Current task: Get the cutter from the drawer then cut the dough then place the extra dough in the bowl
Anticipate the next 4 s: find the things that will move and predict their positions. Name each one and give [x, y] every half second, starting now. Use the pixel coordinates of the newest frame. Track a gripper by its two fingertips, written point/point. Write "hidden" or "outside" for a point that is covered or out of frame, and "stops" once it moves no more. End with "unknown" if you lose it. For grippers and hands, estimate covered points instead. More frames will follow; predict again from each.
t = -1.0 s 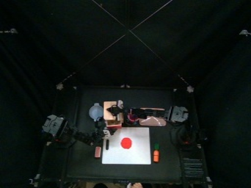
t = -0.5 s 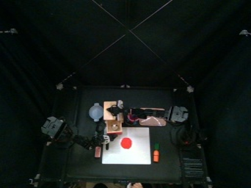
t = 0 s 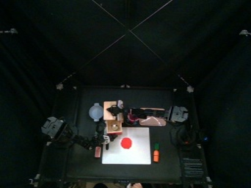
left gripper: [117, 135]/[117, 136] [117, 136]/[117, 137] [117, 140]/[118, 141] [115, 144]/[115, 145] [107, 121]/[107, 127] [109, 117]/[109, 123] [107, 116]/[107, 123] [104, 116]/[105, 123] [103, 116]/[104, 122]
right gripper: [107, 110]/[107, 109] [107, 110]/[107, 109] [107, 110]/[107, 109] [107, 110]/[107, 109] [107, 121]/[107, 120] [113, 126]/[113, 125] [111, 126]/[111, 125] [109, 126]/[109, 125] [108, 126]/[108, 124]

